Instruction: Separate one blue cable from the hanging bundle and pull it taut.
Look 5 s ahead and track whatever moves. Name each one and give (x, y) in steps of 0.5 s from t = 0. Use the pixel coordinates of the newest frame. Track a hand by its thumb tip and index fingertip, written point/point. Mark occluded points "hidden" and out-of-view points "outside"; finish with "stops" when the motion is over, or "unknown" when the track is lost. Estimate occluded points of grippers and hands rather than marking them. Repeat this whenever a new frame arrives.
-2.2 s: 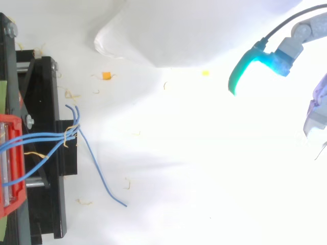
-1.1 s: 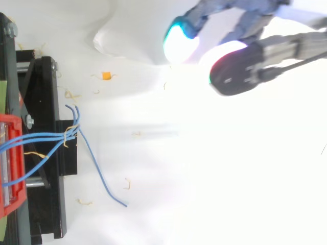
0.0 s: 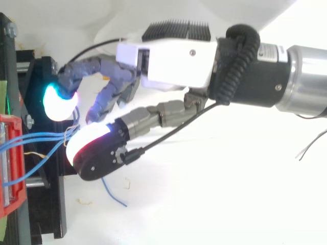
blue cable: (51, 134) (52, 135) (57, 141) (59, 144) (61, 147) (62, 150) (64, 141) (65, 132) (67, 124) (67, 118) (67, 113)
blue cable: (51, 139) (53, 140) (59, 145) (61, 148) (62, 150) (64, 153) (66, 144) (69, 135) (71, 127) (71, 122) (71, 117)
blue cable with thin tail: (69, 136) (71, 137) (77, 145) (79, 149) (81, 153) (83, 157) (82, 149) (80, 140) (79, 132) (79, 125) (80, 118)
robot hand with glowing fingertips: (71, 158)/(58, 120) (66, 186)/(48, 146) (67, 195)/(55, 158) (64, 200)/(55, 167) (60, 206)/(54, 175) (57, 211)/(54, 184) (57, 188)/(60, 171) (57, 164)/(65, 158) (58, 142)/(70, 146) (62, 129)/(74, 134) (66, 117)/(79, 123)

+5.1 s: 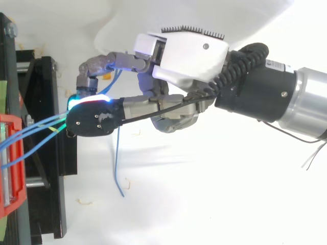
blue cable: (67, 113) (68, 110) (76, 117) (85, 123) (90, 130) (91, 134) (89, 130) (87, 123) (86, 122) (85, 118) (84, 114)
blue cable: (71, 117) (71, 114) (78, 121) (87, 128) (93, 134) (93, 138) (91, 133) (88, 126) (87, 126) (87, 122) (86, 118)
blue cable with thin tail: (80, 117) (78, 118) (82, 126) (88, 133) (93, 138) (94, 141) (92, 137) (88, 131) (86, 131) (84, 128) (82, 124)
robot hand with glowing fingertips: (67, 115)/(79, 121) (61, 116)/(75, 123) (70, 125)/(84, 131) (86, 133)/(98, 135) (99, 141)/(109, 137) (102, 145)/(110, 139) (104, 141)/(112, 132) (107, 135)/(113, 121) (112, 143)/(113, 122) (109, 141)/(113, 117) (107, 140)/(112, 112)

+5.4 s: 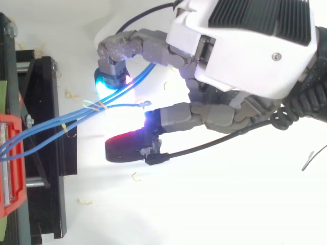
blue cable: (83, 111) (83, 112) (81, 113) (79, 111) (78, 110) (77, 109) (80, 116) (85, 126) (87, 131) stops
blue cable: (85, 114) (85, 115) (83, 116) (81, 115) (80, 114) (79, 113) (83, 122) (89, 135) stops
blue cable with thin tail: (80, 121) (80, 122) (78, 123) (76, 121) (75, 120) (74, 120) (75, 129) (76, 142) (77, 146) (75, 150) (76, 156)
robot hand with glowing fingertips: (105, 138)/(112, 108) (95, 138)/(110, 110) (96, 130)/(106, 111) (93, 131)/(101, 110) (86, 130)/(96, 110) (79, 129)/(90, 110) (78, 144)/(85, 124) (79, 169)/(81, 143) (74, 177)/(87, 146) (67, 158)/(86, 145) (78, 173)/(88, 145)

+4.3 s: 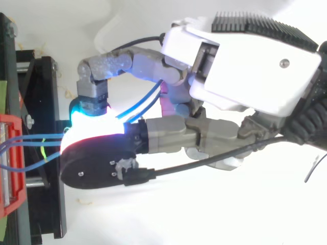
blue cable: (90, 138) (89, 137) (90, 137) (90, 139) (90, 138) (90, 139) (90, 143) (91, 149) (92, 155) (91, 157) (90, 159)
blue cable with thin tail: (75, 148) (75, 152) (78, 161) (59, 154) (58, 136) (60, 127) (60, 128) stops
robot hand with glowing fingertips: (61, 156)/(87, 146) (76, 162)/(86, 144) (82, 189)/(92, 146) (72, 159)/(91, 147) (76, 158)/(91, 146) (68, 165)/(93, 146) (67, 142)/(92, 148) (80, 159)/(91, 148) (82, 169)/(91, 148) (66, 164)/(93, 148) (75, 167)/(92, 148)

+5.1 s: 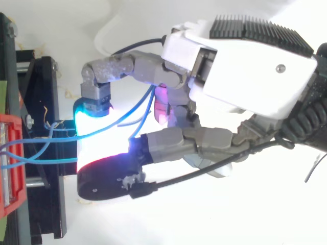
blue cable: (86, 136) (86, 135) (87, 133) (89, 135) (89, 137) (89, 133) (88, 131) (89, 132) (90, 133) (90, 133) (96, 145)
blue cable: (90, 159) (86, 167) (66, 188) (67, 132) (67, 131) (74, 148) (74, 144) (76, 138) (76, 138) (77, 138) (78, 143)
robot hand with glowing fingertips: (78, 168)/(91, 149) (89, 172)/(91, 148) (84, 170)/(90, 148) (72, 182)/(90, 149) (72, 153)/(88, 150) (80, 158)/(89, 147) (65, 137)/(91, 142) (75, 145)/(91, 142) (76, 147)/(92, 143) (77, 147)/(93, 142) (105, 155)/(116, 150)

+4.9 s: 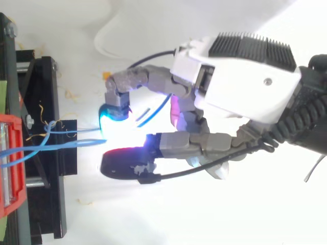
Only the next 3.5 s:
blue cable: (95, 142) (99, 156) (105, 163) (106, 161) (108, 159) (108, 157) (108, 157) (103, 166)
blue cable: (78, 142) (79, 145) (72, 171) (72, 168) (72, 166) (73, 164) (73, 164) (75, 154)
robot hand with glowing fingertips: (103, 153)/(114, 147) (112, 165)/(122, 160) (127, 176)/(135, 169) (129, 173)/(137, 167) (131, 170)/(139, 164) (132, 169)/(139, 163) (132, 169)/(139, 163) (121, 177)/(126, 167)

